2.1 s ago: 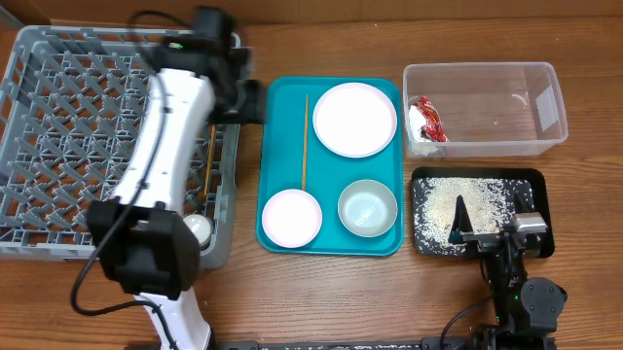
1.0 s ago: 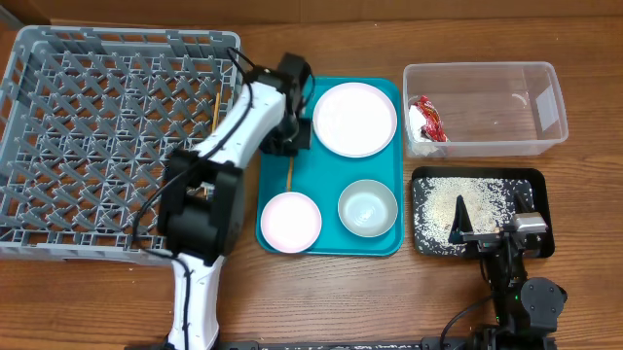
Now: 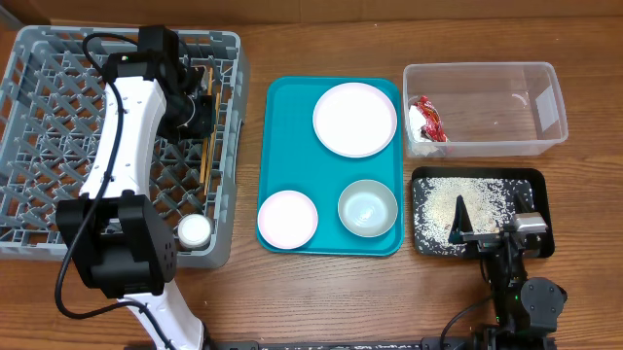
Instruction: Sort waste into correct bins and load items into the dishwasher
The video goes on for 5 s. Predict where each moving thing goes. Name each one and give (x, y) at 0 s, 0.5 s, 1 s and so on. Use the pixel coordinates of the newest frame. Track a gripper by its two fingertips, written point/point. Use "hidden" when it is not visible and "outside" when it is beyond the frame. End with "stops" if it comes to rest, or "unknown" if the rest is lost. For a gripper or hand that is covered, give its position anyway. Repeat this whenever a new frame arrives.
wooden chopstick: (206, 125) (210, 135) (212, 143) (212, 143) (212, 143) (212, 143) (212, 143) (212, 143) hidden hidden hidden
pink bowl: (287, 220) (287, 220) (287, 220) (287, 220) (287, 220) (287, 220) (287, 220) (289, 219) (249, 155) (187, 125) (164, 117)
robot's left gripper: (207, 134)/(207, 134) (213, 152)/(224, 152) (193, 117)/(220, 115) (252, 174)/(264, 177) (242, 206)/(270, 210) (253, 223)/(268, 224) (252, 221)/(265, 222) (260, 221)/(260, 221) (211, 152)/(211, 152) (147, 117)/(148, 117) (151, 111)/(151, 111)

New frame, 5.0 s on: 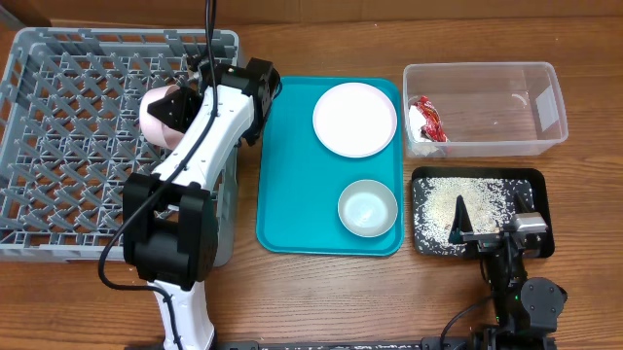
pink bowl: (164, 117) (169, 119) (172, 122) (173, 122) (174, 122) (174, 125) (170, 125) (172, 126) (177, 128) (170, 132) (176, 124)
robot's left gripper: (150, 111)/(151, 111) (157, 117)/(157, 117) (160, 121)/(160, 121) (159, 115)/(159, 115) (162, 119)/(162, 119) (161, 123)/(161, 123) (159, 120)/(159, 120) (165, 120)/(165, 120) (166, 121)/(166, 121) (157, 126)/(157, 127) (162, 122)/(165, 124)

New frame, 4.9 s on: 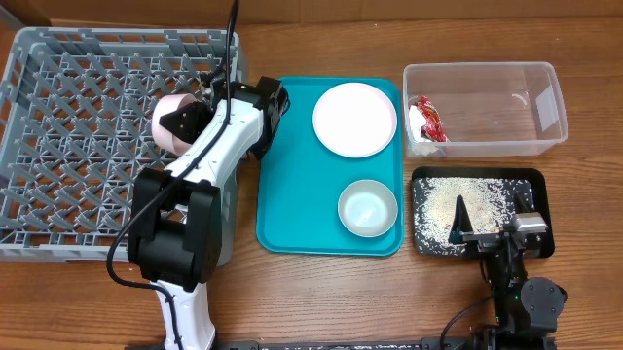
pink bowl: (175, 124) (179, 122) (205, 136) (206, 137) (206, 137) (206, 137) hidden (206, 137) (206, 137) hidden hidden
pale grey bowl: (368, 208) (368, 208) (368, 208) (368, 208) (368, 208) (364, 215) hidden (125, 116) (125, 114) (139, 119) (158, 125)
robot's left gripper: (161, 123)/(163, 124) (170, 117)/(179, 124) (195, 119)/(210, 128) (259, 126)/(301, 130) (331, 193)/(353, 201) (335, 205)/(335, 205) (210, 122)/(210, 122) (109, 126)/(109, 126) (113, 123)/(113, 123) (129, 129)/(129, 129) (140, 136)/(157, 136)

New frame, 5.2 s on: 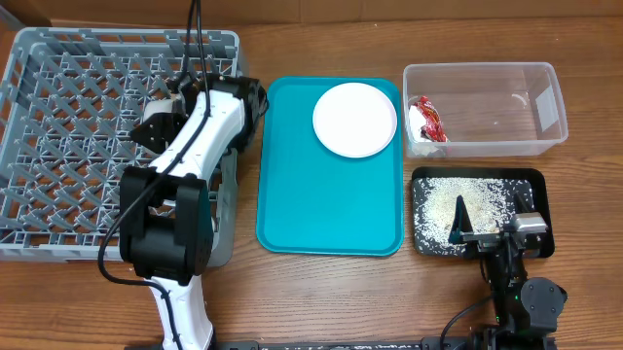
pale grey bowl: (165, 127) (177, 133) (179, 136) (179, 136) hidden hidden hidden hidden hidden hidden (179, 136)
pink plate: (354, 120) (354, 120) (354, 120) (354, 120) (279, 101) (203, 83) (141, 72) (133, 91) (126, 110) stops
robot's left gripper: (131, 136)/(155, 137) (182, 120)/(225, 109) (306, 114)/(341, 117) (303, 136)/(320, 134) (299, 153)/(299, 153) (214, 91)/(214, 91) (81, 95)/(81, 95) (74, 113)/(74, 113) (100, 122)/(100, 122) (103, 123)/(125, 120) (137, 101)/(182, 89)

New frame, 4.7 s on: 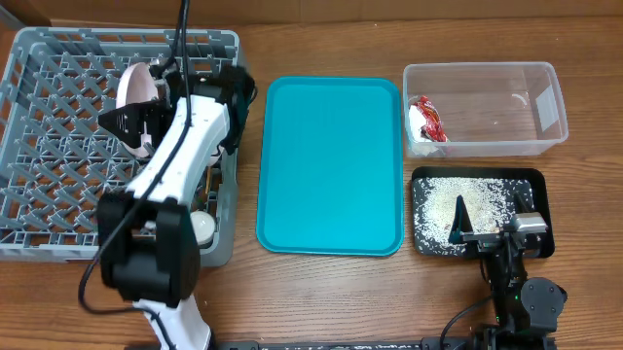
pink plate: (138, 110) (123, 113) stops
robot's left gripper: (101, 121)/(135, 114) (202, 98)/(255, 96) (274, 129)/(325, 140) (170, 160)/(248, 164) (130, 139)/(210, 128) (144, 156)/(211, 157) (159, 198)/(218, 199) (180, 201)/(232, 202) (184, 206)/(234, 206) stops

